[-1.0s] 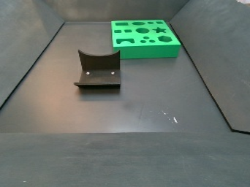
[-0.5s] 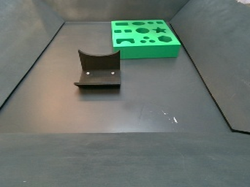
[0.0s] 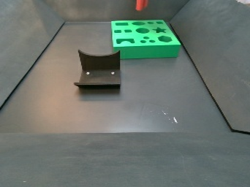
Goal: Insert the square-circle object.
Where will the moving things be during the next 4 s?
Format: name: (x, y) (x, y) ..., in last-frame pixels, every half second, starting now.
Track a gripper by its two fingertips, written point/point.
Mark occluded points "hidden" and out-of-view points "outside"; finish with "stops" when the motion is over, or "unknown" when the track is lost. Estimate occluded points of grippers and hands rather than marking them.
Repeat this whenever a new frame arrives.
red square-circle peg: (142, 0) (146, 2) (155, 6) (158, 9) (157, 10) (156, 10) (156, 10) (159, 11) (157, 18)
robot gripper: outside outside (156, 3)/(155, 2) (157, 7)/(157, 6) (157, 8)/(156, 6) (156, 8)/(155, 6) (156, 8)/(155, 6) (159, 10)/(158, 8) (156, 16)/(156, 14)

